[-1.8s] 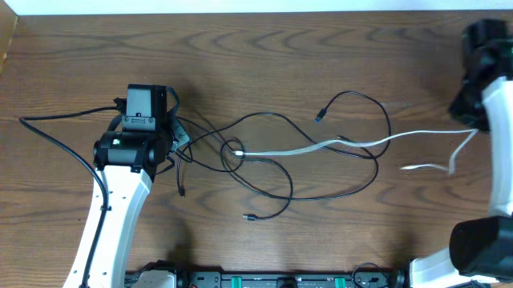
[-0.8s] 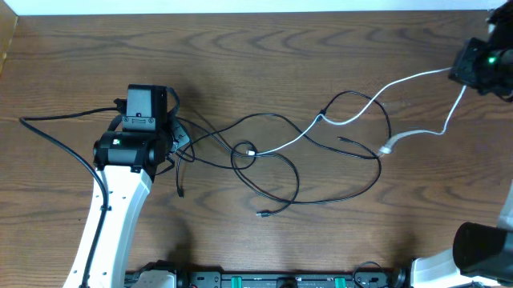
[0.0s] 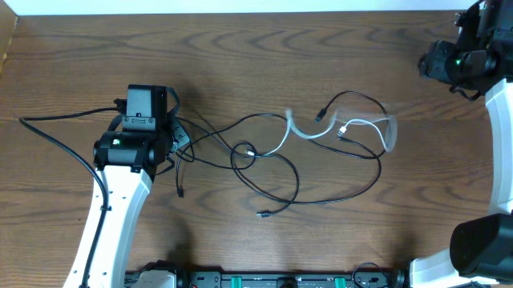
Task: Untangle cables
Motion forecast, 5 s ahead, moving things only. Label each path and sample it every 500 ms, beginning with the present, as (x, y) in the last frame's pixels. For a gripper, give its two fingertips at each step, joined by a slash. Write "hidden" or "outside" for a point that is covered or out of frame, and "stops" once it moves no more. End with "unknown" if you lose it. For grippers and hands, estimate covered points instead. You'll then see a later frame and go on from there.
white cable: (333, 132) (303, 133) (297, 133) (297, 133) (297, 133) (299, 133) (311, 122) (337, 77) hidden hidden hidden
robot's right gripper: (420, 61)/(447, 69) (363, 59)/(388, 61) (290, 91)/(308, 90) (270, 122)/(285, 122) (270, 137)/(284, 136) (280, 139)/(282, 138) (305, 107)/(305, 107) (367, 45)/(367, 45) (423, 22)/(423, 22) outside outside

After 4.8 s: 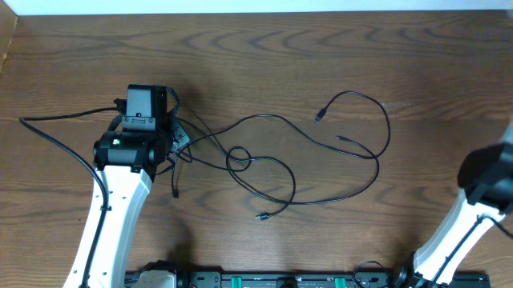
white cable: hidden hidden (478, 60) (478, 60) (476, 57) (472, 53) (469, 48) stops
longer black cable: (261, 168) (261, 168) (261, 168) (261, 168) (261, 166) (261, 163) (261, 159) (256, 145) (260, 150) (256, 146) (252, 144)
robot's left gripper: (167, 136)/(169, 135) (168, 136)/(170, 135) (169, 135)/(170, 134) (169, 134)/(171, 134) (169, 134)/(171, 134) (169, 134)/(171, 133) (176, 120)/(178, 119) (180, 84)/(181, 83) (201, 104)/(203, 104) (188, 94)/(189, 94) (181, 91)/(182, 91)
robot's right gripper: outside (475, 31)/(480, 34) (486, 20)/outside (478, 36)/(506, 57) (466, 30)/(476, 38) outside (438, 16)/(451, 25) (369, 16)/(387, 20) (278, 65)/(296, 57) (259, 85)/(280, 72) (260, 115)/(279, 98)

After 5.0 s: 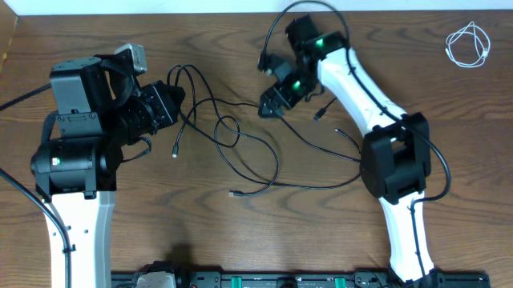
shorter black cable: (298, 123) (298, 123) (320, 118) (341, 107) (361, 75) (405, 71) (437, 70) (465, 82) (459, 125) (445, 146) (423, 156)
longer black cable: (252, 144) (252, 144) (245, 148) (241, 153) (245, 158) (248, 160) stops
robot's left gripper: (181, 91)/(182, 91) (181, 91)/(182, 91) (178, 92)/(179, 91) (172, 100)/(173, 100) (180, 106)/(181, 106) (179, 112)/(180, 111) stops
robot's right gripper: (260, 115)/(279, 98) (243, 116)/(257, 95) (256, 99)/(256, 99) (318, 27)/(318, 27) outside outside outside outside (493, 68)/(493, 68) (466, 116)/(466, 116) (403, 123)/(422, 128)

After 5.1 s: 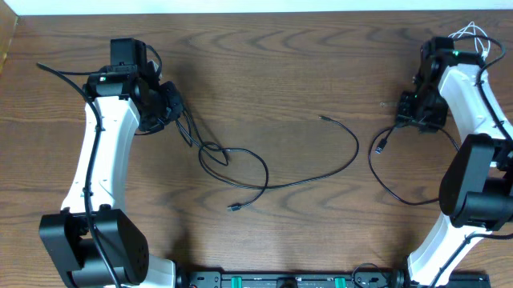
shorter black cable: (418, 158) (418, 158) (423, 160) (449, 156) (486, 124) (486, 110) stops
longer black cable: (248, 161) (248, 161) (248, 161) (248, 161) (248, 161) (248, 161) (248, 161) (248, 161) (256, 162) (270, 172) (265, 173)
robot's left gripper: (177, 112)/(178, 112) (177, 112)/(178, 112) (177, 112)/(178, 112) (177, 112)/(178, 112) (176, 109)/(178, 108) (176, 109)/(178, 108) (176, 108)/(178, 107) (176, 107)/(178, 106) (211, 107)/(212, 107) (257, 137)/(281, 141) (255, 123)/(287, 131)
robot's right gripper: (399, 125)/(417, 130) (379, 124)/(394, 130) (388, 136)/(392, 138) (424, 127)/(424, 127) outside outside outside (480, 73)/(511, 87) (400, 67)/(426, 75) (395, 67)/(421, 75) (380, 72)/(406, 79)

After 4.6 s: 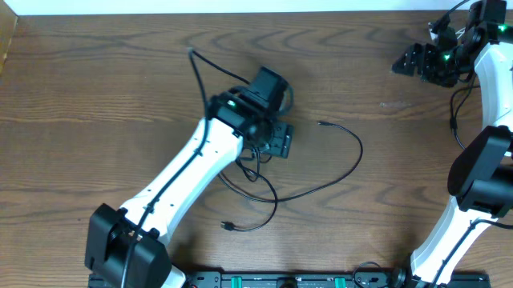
longer black cable: (273, 174) (263, 173) (256, 166) (256, 166) (279, 148) (357, 132) (338, 178) (330, 197) (327, 194) (322, 189) (357, 149)
robot's left gripper: (258, 139)/(287, 146) (253, 114)/(287, 121) (139, 93)/(174, 75) (97, 117)/(127, 91) stops
robot's right gripper: (394, 68)/(420, 76) (371, 72)/(396, 78) (283, 81)/(306, 76) (239, 102)/(256, 97) (286, 79)/(286, 79) (377, 66)/(377, 66) (342, 127)/(342, 127) (308, 152)/(333, 139) (317, 164)/(341, 155) (314, 152)/(327, 146) (324, 114)/(324, 114)

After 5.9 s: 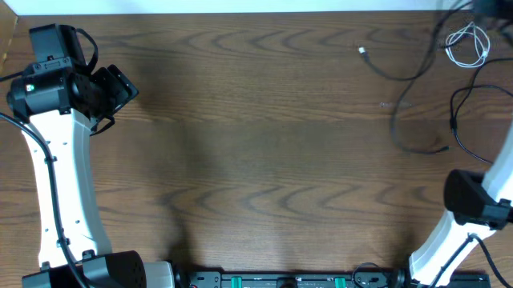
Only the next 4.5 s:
longer black cable: (418, 78) (466, 132) (502, 177) (498, 187) (496, 196) (495, 200) stops
robot's right gripper: outside outside outside outside outside outside (506, 119)/outside (482, 171)/(505, 197) (495, 200)/(506, 221) (492, 198)/(503, 220)

